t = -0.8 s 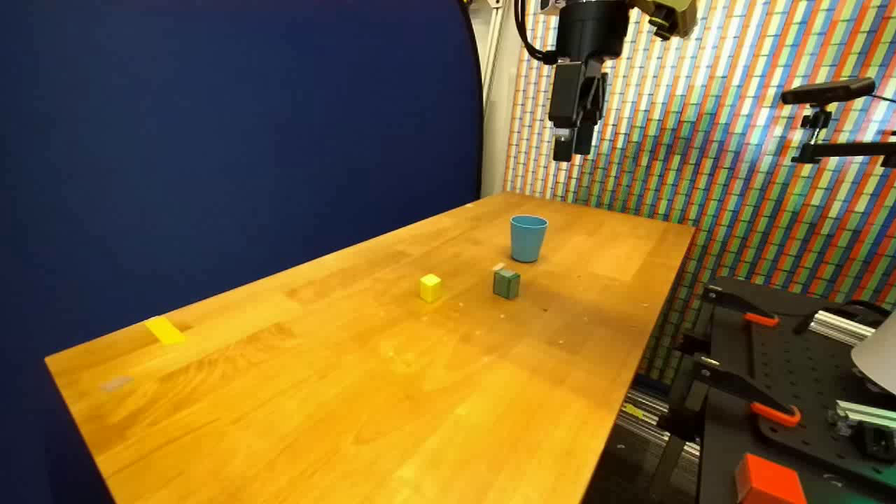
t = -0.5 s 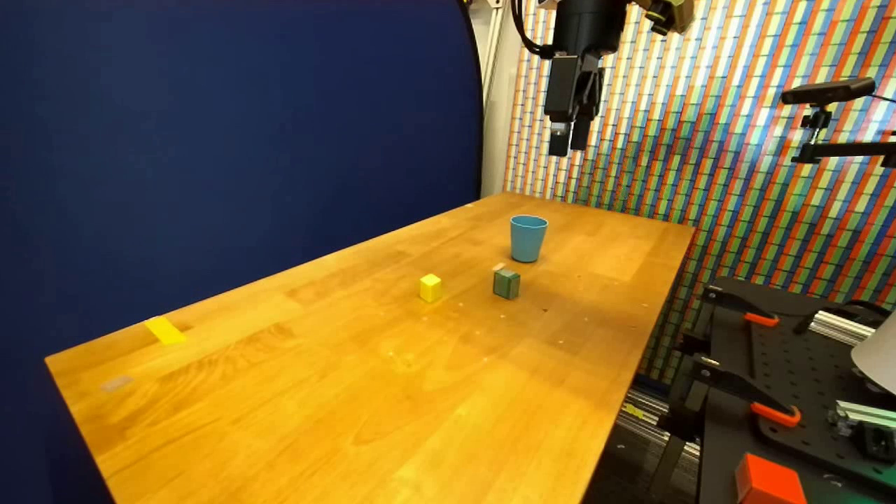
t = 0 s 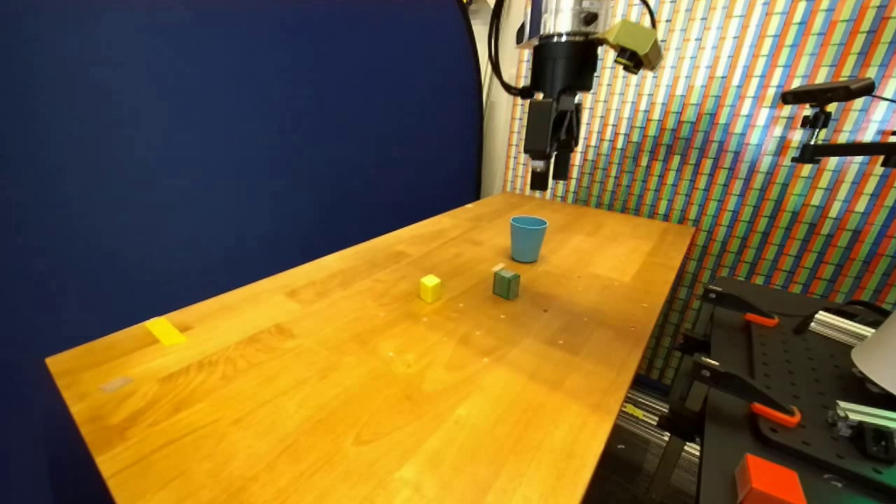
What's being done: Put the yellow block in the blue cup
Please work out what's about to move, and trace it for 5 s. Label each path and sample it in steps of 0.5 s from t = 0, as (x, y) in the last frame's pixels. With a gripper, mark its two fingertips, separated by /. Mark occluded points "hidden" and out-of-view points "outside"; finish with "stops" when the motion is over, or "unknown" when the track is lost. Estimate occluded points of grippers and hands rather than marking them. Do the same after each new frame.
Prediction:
yellow block: (430, 288) (430, 288) (430, 288) (435, 288) (440, 287) (440, 287) (440, 287) hidden hidden hidden (483, 235)
gripper: (559, 179)/(540, 189) (495, 255)/(477, 276) (442, 281)/(424, 305) (432, 267)/(419, 282) (460, 264)/(441, 284) (472, 280)/(461, 292) (478, 274)/(459, 298) (472, 281)/(452, 306) (459, 286)/(441, 310) (450, 289)/(441, 299) (479, 254)/(470, 261)

